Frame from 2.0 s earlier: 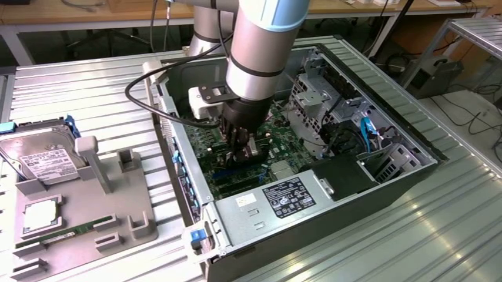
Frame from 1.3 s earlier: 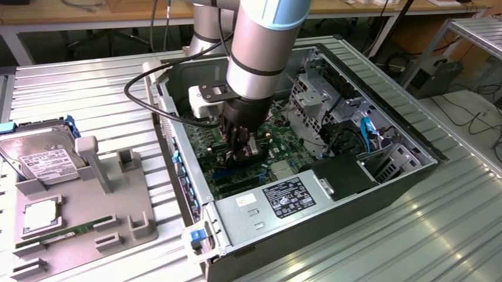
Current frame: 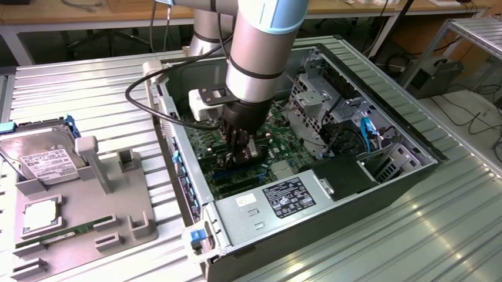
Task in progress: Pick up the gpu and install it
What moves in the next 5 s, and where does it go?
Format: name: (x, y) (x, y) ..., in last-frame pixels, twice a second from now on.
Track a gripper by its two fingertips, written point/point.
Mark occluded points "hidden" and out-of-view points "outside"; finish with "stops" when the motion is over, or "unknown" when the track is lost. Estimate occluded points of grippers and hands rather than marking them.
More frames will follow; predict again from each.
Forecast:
robot gripper: (239, 161)/(238, 157) (239, 161)/(238, 157) (239, 155)/(237, 148) (239, 149)/(237, 142) (238, 146)/(236, 139) (237, 148)/(235, 141) (236, 151)/(234, 144) (235, 152)/(233, 145) (235, 152)/(233, 145) (236, 147)/(233, 140) (236, 142)/(234, 136)

